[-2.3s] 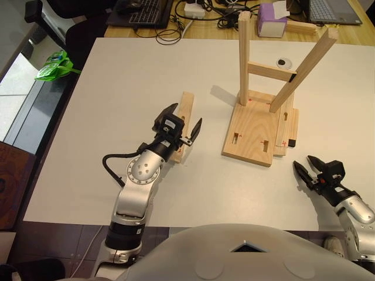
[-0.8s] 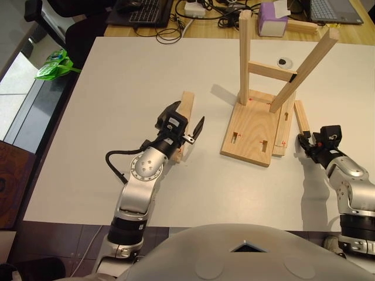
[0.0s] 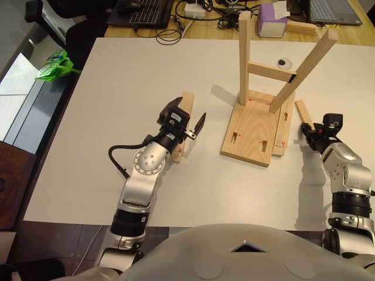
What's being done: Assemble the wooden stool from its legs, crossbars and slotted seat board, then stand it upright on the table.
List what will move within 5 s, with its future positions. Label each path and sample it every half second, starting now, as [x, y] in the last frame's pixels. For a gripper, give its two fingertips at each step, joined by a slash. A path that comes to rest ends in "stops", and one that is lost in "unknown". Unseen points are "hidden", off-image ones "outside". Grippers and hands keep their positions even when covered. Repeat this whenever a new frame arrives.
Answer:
short wooden crossbar with black tip: [305, 118] [307, 117] [359, 60] [314, 43] [269, 26] [243, 16] [221, 15] [173, 30] [128, 73] [145, 81] [169, 97]
left gripper: [182, 97]/[206, 112] [181, 93]/[204, 108] [146, 42]/[176, 46] outside outside outside outside outside [111, 56]/[117, 50] [130, 63]/[138, 60] [156, 80]/[164, 77]
right gripper: [302, 124]/[313, 122] [302, 123]/[313, 122] [347, 74]/[365, 74] [308, 61]/[325, 55] [268, 48]/[286, 36] [244, 39]/[262, 24] [243, 72]/[261, 52] [240, 125]/[257, 96] [234, 138]/[250, 107] [237, 139]/[254, 108] [235, 145]/[251, 113]

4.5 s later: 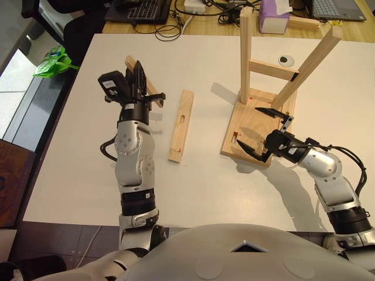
slotted wooden leg marked 2: [182, 126] [184, 123] [185, 121] [184, 120] [184, 120] [183, 119] [185, 118] stops
short wooden crossbar with black tip: [145, 81] [169, 97] [177, 97] [178, 96] [178, 95] [177, 94] [182, 96] stops
left gripper: [130, 63]/[138, 60] [156, 80]/[164, 77] [166, 80]/[174, 77] [169, 79]/[178, 77] [169, 79]/[178, 77] [168, 78]/[178, 76] [175, 82]/[183, 80] [175, 63]/[190, 62] [170, 11]/[201, 10] [176, 26]/[205, 28] outside
right gripper: [237, 139]/[254, 108] [235, 145]/[251, 113] [234, 146]/[250, 114] [233, 144]/[249, 113] [233, 144]/[249, 112] [232, 145]/[249, 112] [232, 145]/[248, 112] [232, 143]/[249, 112] [232, 140]/[249, 109] stops

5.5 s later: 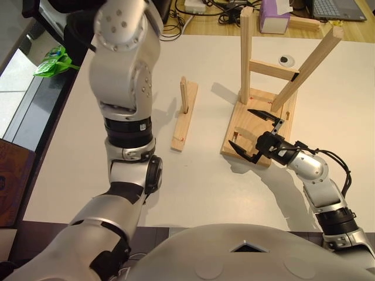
slotted wooden leg marked 2: [185, 116] [185, 116] [185, 116] [185, 116] [185, 116] [185, 116] [185, 116] [190, 117] [176, 87] [117, 20] [121, 6]
short wooden crossbar with black tip: [184, 95] [185, 95] [179, 94] [183, 95] [182, 95] [183, 95] [185, 95] [192, 96] [171, 66] hidden hidden
left gripper: outside [176, 39]/[203, 41] [138, 66]/[163, 74] [169, 115]/[186, 122] [176, 120]/[191, 128] [173, 118]/[187, 124] [175, 130]/[189, 136] [177, 129]/[188, 134] [162, 109]/[176, 111] [110, 44]/[132, 44] [109, 14]/[138, 18]
right gripper: [229, 140]/[247, 109] [228, 139]/[247, 109] [233, 142]/[253, 114] [233, 137]/[254, 108] [230, 137]/[251, 107] [229, 136]/[249, 107] [228, 137]/[250, 108] [227, 136]/[250, 107] [240, 97]/[274, 68] [189, 28]/[231, 1] [188, 6]/[217, 1]

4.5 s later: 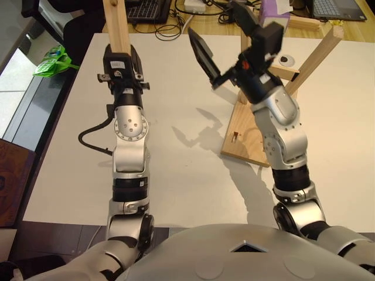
slotted wooden leg marked 2: [117, 20] [121, 6] [156, 3] [172, 3] [181, 3] [227, 3] [236, 18] [213, 42] [202, 51] [200, 50] [190, 43]
short wooden crossbar with black tip: hidden hidden hidden hidden hidden hidden hidden [204, 93] [197, 97] [196, 95] [197, 81]
left gripper: [110, 44]/[132, 44] [109, 14]/[138, 18] [140, 2]/[173, 8] [154, 3]/[188, 13] [163, 7]/[197, 20] [116, 10]/[147, 29] [121, 7]/[145, 23] [169, 2]/[183, 8] [190, 0]/[206, 1] [192, 0]/[208, 0] [181, 0]/[196, 0]
right gripper: [189, 28]/[231, 1] [188, 6]/[217, 1] [173, 0]/[193, 0] [173, 0]/[191, 0] [178, 0]/[195, 0] outside outside [212, 85]/[218, 66] [206, 88]/[212, 69] [204, 88]/[211, 68] [216, 110]/[223, 89]

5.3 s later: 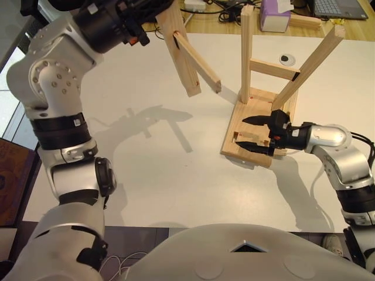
wooden seat board with two legs and crossbar attached: [267, 97] [259, 91] [251, 84] [247, 80] stops
slotted wooden leg marked 2: [175, 34] [168, 37] [161, 40] [164, 46] [180, 56] [189, 62] [193, 65] [193, 67] [192, 66] [196, 66] [196, 71]
short wooden crossbar with black tip: [197, 62] [197, 54] [197, 46] [201, 51] [211, 77] [218, 87] [219, 93] [218, 96] [217, 94] [223, 92] [223, 96]
left gripper: [165, 0]/[179, 0] [154, 4]/[165, 2] [143, 8]/[152, 3] [145, 17]/[156, 11] [169, 33]/[185, 29] [180, 40]/[198, 38] [185, 44]/[204, 44] [185, 47]/[204, 49] [184, 44]/[202, 46] [189, 43]/[207, 45] [188, 50]/[206, 54]
right gripper: [235, 142]/[242, 121] [235, 134]/[241, 112] [235, 125]/[239, 103] [239, 130]/[243, 108] [249, 155]/[253, 132] [249, 159]/[254, 136] [246, 158]/[252, 136] [244, 157]/[251, 135] [242, 156]/[248, 133] stops

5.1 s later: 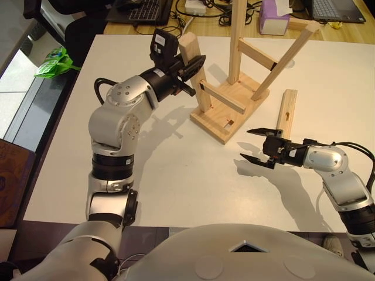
wooden seat board with two legs and crossbar attached: [246, 78] [250, 78] [250, 78] [250, 78] [250, 78] [252, 77] [255, 77] [258, 76] stops
slotted wooden leg marked 2: [196, 72] [199, 72] [192, 75] [191, 75] [191, 76] [196, 78] [204, 82] [212, 86] stops
short wooden crossbar with black tip: [223, 97] [227, 95] [221, 96] [221, 96] [221, 96] [227, 98] [236, 100] [245, 101] stops
slotted wooden leg marked 4: [285, 122] [285, 122] [285, 122] [285, 122] [285, 122] [285, 121] [285, 120] [286, 119] [292, 116] [300, 114] [306, 112]
left gripper: [188, 52]/[206, 56] [191, 51]/[209, 54] [189, 26]/[212, 33] [105, 33]/[130, 38] [137, 80]/[155, 87] [184, 108]/[197, 118] [189, 108]/[204, 116] [194, 107]/[211, 115] outside outside outside
right gripper: [240, 154]/[246, 131] [240, 155]/[246, 133] [238, 161]/[244, 139] [241, 160]/[246, 138] [252, 158]/[257, 135] [260, 154]/[270, 131] [264, 149]/[280, 128] [267, 144]/[290, 124] [277, 137]/[299, 124] [289, 128]/[308, 124] [299, 121]/[315, 124]

